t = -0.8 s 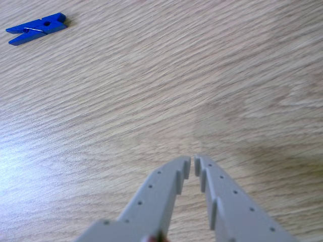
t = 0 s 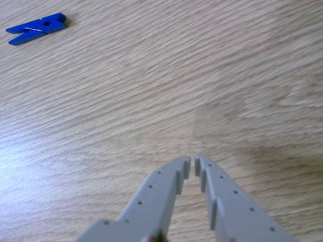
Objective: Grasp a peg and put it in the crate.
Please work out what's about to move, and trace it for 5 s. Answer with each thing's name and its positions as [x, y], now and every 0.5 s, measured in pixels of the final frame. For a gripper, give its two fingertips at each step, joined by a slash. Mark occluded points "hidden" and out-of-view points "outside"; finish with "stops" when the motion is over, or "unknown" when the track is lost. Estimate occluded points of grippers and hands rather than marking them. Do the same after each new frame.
blue clothes peg: [38, 29] [38, 29] [38, 29] [38, 29] [38, 29] [38, 29] [38, 29] hidden hidden hidden [206, 144]

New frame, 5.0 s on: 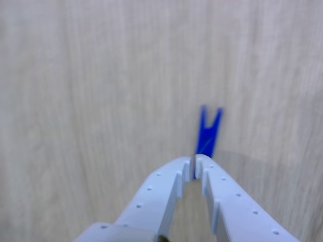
blue clothes peg: [206, 144] [178, 133] [168, 129] [181, 134] [186, 134] [187, 134] [186, 133] [186, 133] [187, 134] [180, 161] [179, 181]
robot gripper: [189, 158]/[197, 156] [158, 156]/[197, 156] [139, 154]/[197, 156] [152, 155]/[197, 156] [173, 157]/[198, 156] [173, 156]/[198, 156] [173, 156]/[198, 156] [173, 156]/[198, 156] [173, 156]/[198, 156] [166, 156]/[197, 156] [181, 157]/[197, 156]

